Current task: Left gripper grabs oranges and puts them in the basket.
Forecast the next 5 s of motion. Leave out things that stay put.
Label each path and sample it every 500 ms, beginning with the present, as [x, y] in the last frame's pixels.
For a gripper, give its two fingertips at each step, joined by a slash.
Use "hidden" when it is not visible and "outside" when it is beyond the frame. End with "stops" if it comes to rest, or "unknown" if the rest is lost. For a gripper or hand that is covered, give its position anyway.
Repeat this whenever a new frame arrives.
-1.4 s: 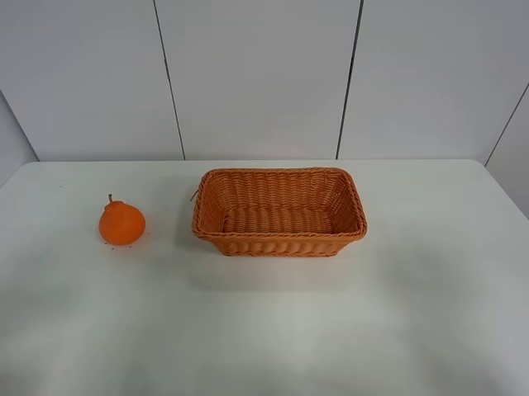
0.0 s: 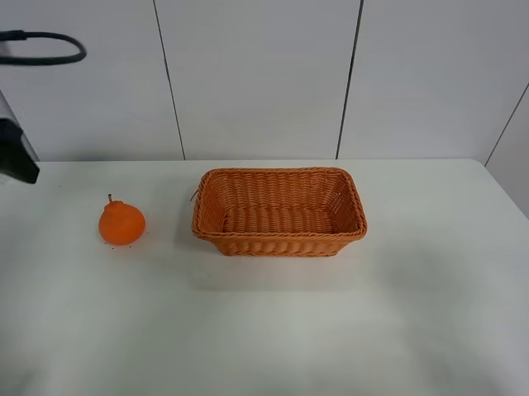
orange fruit with stem: [122, 223] [122, 223] [122, 223] [122, 223] [122, 224] [119, 221] [106, 187] [121, 136] [212, 173] [257, 200] [261, 217]
black left gripper: [0, 182]/[34, 182] [48, 159]/[99, 159] [77, 193]/[122, 193] [90, 209]/[132, 207] [98, 216]/[133, 216] [102, 213]/[127, 217] [94, 175]/[111, 182] [106, 122]/[124, 131] [200, 160]/[217, 169] [245, 190]/[266, 200] [243, 213]/[275, 224]

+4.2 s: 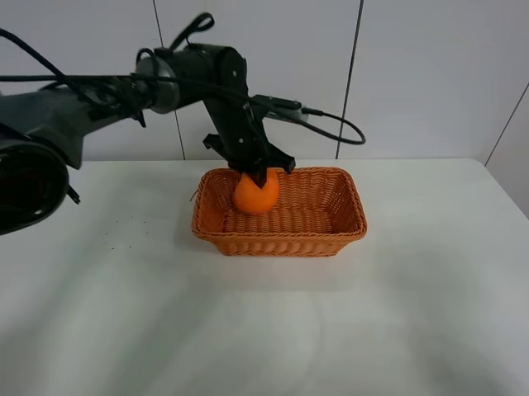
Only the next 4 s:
orange fruit with stem: [255, 191] [259, 208] [262, 215] [264, 210] stops
black left gripper: [246, 177]/[261, 187] [244, 201]/[270, 211] [233, 185]/[268, 196] [208, 130]/[249, 140] [116, 133]/[156, 134] [59, 133]/[104, 131] [13, 151]/[46, 149] outside outside

